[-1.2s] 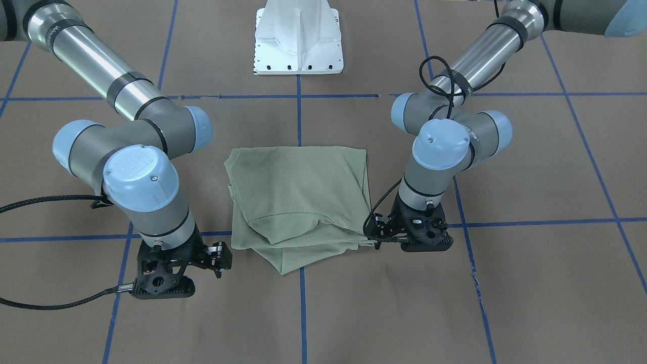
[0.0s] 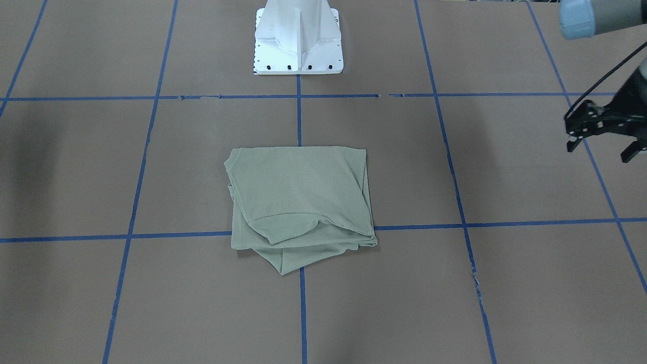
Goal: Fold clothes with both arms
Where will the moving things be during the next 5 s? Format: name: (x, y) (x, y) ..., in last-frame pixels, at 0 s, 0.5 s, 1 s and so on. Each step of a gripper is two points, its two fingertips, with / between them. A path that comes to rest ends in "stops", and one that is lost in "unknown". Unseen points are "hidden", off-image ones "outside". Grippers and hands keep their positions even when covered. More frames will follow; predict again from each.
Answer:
robot's left gripper: (617, 161)/(567, 151) outside/(628, 120) outside outside outside/(644, 93) outside/(642, 92) outside/(646, 99) stops

